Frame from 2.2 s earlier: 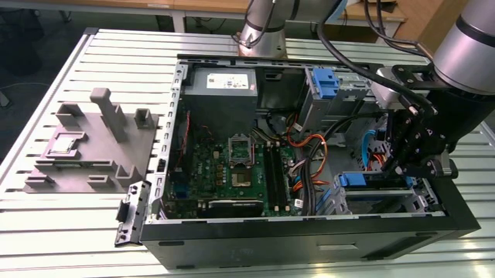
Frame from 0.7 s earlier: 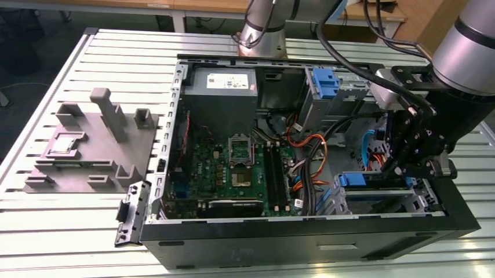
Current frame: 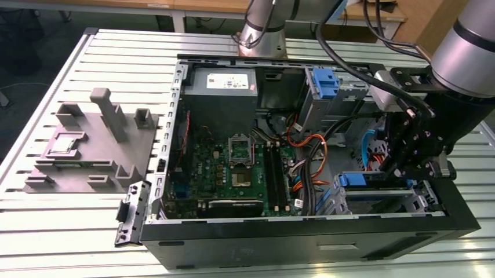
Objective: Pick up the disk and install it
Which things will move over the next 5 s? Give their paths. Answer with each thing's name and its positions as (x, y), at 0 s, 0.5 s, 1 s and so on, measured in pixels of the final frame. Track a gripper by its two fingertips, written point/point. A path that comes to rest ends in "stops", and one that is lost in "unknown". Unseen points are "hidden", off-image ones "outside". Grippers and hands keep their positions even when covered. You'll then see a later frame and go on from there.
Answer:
gripper: (387, 171)/(391, 179) (389, 169)/(393, 177) (391, 167)/(395, 175) (393, 170)/(394, 171) (393, 170)/(393, 170) (393, 170)/(393, 170) (393, 170)/(393, 170) (392, 170)/(392, 171) (391, 170)/(391, 171) (394, 167)/(394, 167) (398, 163)/(398, 163)

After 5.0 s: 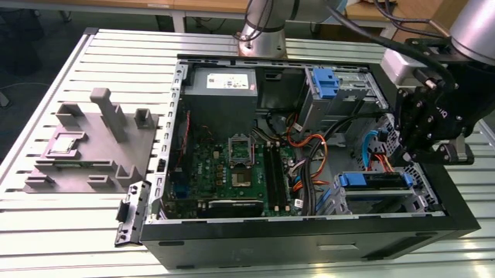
gripper: (398, 163)/(398, 163) (400, 161)/(400, 161) (396, 161)/(396, 161) (395, 159)/(395, 159) (392, 152)/(392, 152) (392, 146)/(392, 146) (389, 142)/(389, 142) (386, 140)/(386, 140) (385, 135)/(385, 135) (385, 131)/(385, 131) (386, 130)/(386, 130)

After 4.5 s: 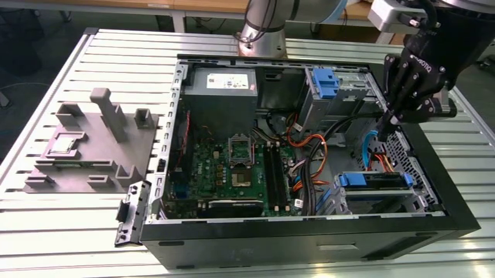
gripper: (385, 131)/(385, 131) (386, 130)/(386, 130) (382, 128)/(382, 129) (381, 130)/(381, 130) (382, 132)/(383, 133) (381, 130)/(385, 136) (381, 131)/(385, 137) (379, 135)/(383, 140) (378, 138)/(382, 143) stops

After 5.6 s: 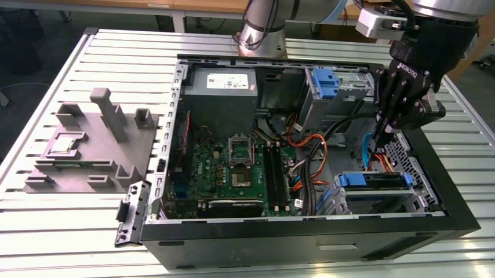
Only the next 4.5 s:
gripper: (379, 140)/(381, 142) (379, 140)/(381, 142) (379, 140)/(381, 142) (380, 143)/(382, 146) (379, 145)/(381, 148) (380, 146)/(381, 149) (380, 149)/(382, 152) stops

